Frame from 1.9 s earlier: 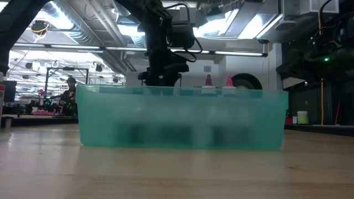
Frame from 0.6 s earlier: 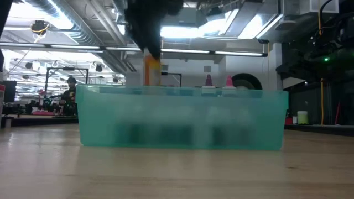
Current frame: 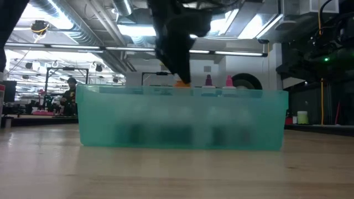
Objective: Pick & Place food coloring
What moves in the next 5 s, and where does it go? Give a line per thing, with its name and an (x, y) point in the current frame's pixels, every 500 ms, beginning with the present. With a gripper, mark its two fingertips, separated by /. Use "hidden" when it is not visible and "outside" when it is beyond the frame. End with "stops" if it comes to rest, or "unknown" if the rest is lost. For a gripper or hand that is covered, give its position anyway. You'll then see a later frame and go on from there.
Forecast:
yellow food coloring bottle: (182, 94) (184, 105) stops
red food coloring bottle: (0, 102) (0, 102) (0, 102) (0, 102) (0, 102) (0, 102) (0, 102) (1, 102) (0, 101) (47, 76) (87, 79)
robot's left gripper: (183, 84)/(186, 84) (185, 94)/(189, 94) (182, 82)/(190, 78) (129, 75)/(143, 72) (68, 81)/(80, 80) (16, 86)/(21, 87) outside outside outside (47, 65)/(49, 63) (121, 56)/(124, 53)

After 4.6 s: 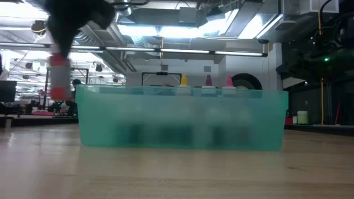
red food coloring bottle: (59, 70) (94, 82) (130, 94) (158, 104) stops
robot's left gripper: (63, 60)/(65, 58) (131, 57)/(134, 54) (148, 79)/(151, 77) (158, 93)/(162, 92) (157, 85)/(164, 83) (102, 65)/(111, 56) outside outside outside outside outside

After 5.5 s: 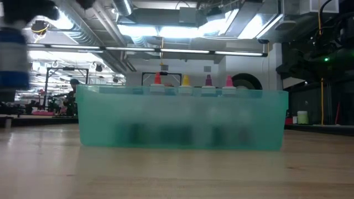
blue food coloring bottle: (12, 49) (95, 47) (129, 76) (133, 102) stops
robot's left gripper: (11, 33)/(5, 25) (90, 34)/(89, 28) (125, 62)/(126, 58) (130, 85)/(131, 82) (131, 90)/(132, 87) (135, 72)/(138, 59) (106, 73)/(105, 59) (80, 77)/(76, 61) (103, 63)/(100, 44) (97, 65)/(90, 47) (93, 64)/(80, 41)

